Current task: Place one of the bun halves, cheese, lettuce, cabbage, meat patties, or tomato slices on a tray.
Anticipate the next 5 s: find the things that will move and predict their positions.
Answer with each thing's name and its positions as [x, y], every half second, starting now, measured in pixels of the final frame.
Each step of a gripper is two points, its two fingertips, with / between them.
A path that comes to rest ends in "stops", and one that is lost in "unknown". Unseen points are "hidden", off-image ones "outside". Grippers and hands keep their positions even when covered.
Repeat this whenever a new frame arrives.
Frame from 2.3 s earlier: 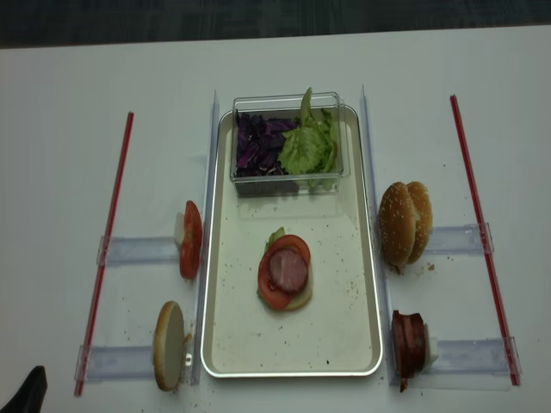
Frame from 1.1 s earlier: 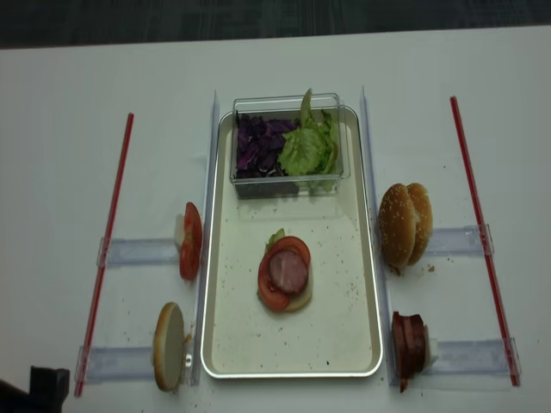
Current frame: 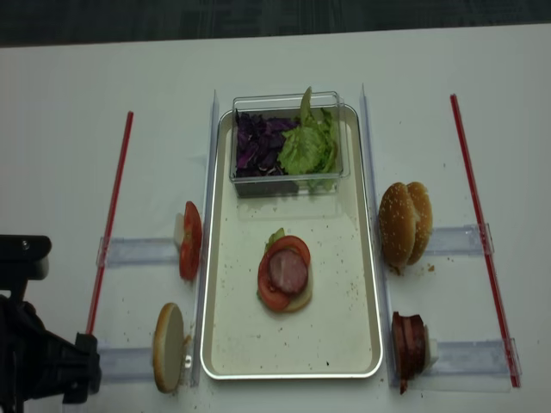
black robot gripper: [15, 404]/[95, 390] [30, 307]/[107, 306] [56, 205]/[124, 206] [79, 144]/[141, 144] [98, 129]/[157, 129] [142, 129]/[198, 137] [203, 133]/[256, 151] [230, 135]/[280, 155] [234, 134]/[282, 153] [238, 133]/[284, 152] [239, 148]/[282, 162]

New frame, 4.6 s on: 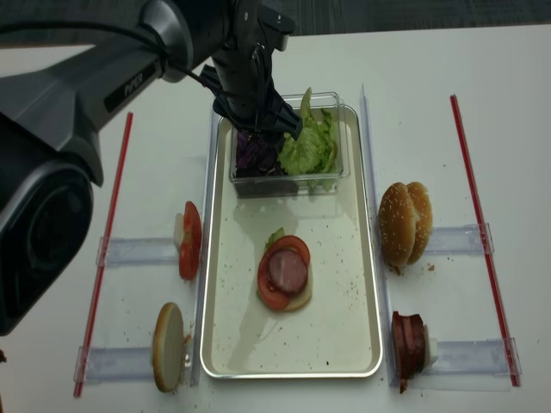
purple cabbage shreds: [261, 151] [261, 151] [261, 152] [261, 153] [260, 154] [260, 153] [256, 141] [252, 131] [249, 130] [241, 139] [209, 179]
black robot gripper: [238, 134]/[284, 152] [240, 150]/[281, 163] [244, 152]/[277, 162] [252, 155]/[268, 159] [256, 156]/[264, 158] [257, 155]/[263, 158] [252, 141]/[259, 144] [247, 131]/[254, 133] [244, 130]/[251, 132] [235, 140]/[241, 143] [203, 181]/[211, 183]

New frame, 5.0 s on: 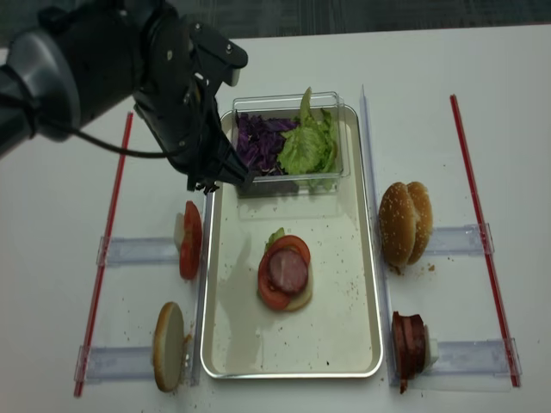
purple cabbage shreds: [209, 178] [209, 190] [281, 231] [287, 254] [289, 263] [289, 268] stops
black robot gripper: [203, 180]/[211, 182] [202, 191]/[210, 194] [275, 234]/[282, 237] [282, 257]/[289, 259] [284, 266]/[292, 268] [280, 264]/[297, 270] [272, 262]/[303, 273] [266, 260]/[310, 275] [262, 255]/[311, 272] [231, 227]/[283, 245] [198, 201]/[252, 219]

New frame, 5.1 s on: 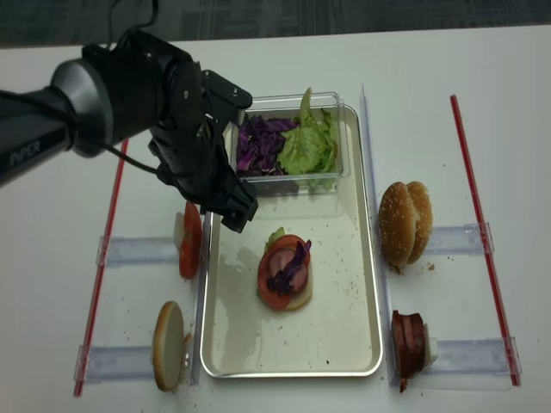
black robot gripper: [191, 196]/[245, 213] [146, 185]/[203, 202] [104, 179]/[163, 191] [85, 180]/[144, 187] [75, 183]/[135, 189] [68, 245]/[131, 249] [54, 343]/[115, 320] [10, 337]/[84, 317] [0, 347]/[59, 337] [0, 364]/[42, 362] [0, 370]/[47, 368]

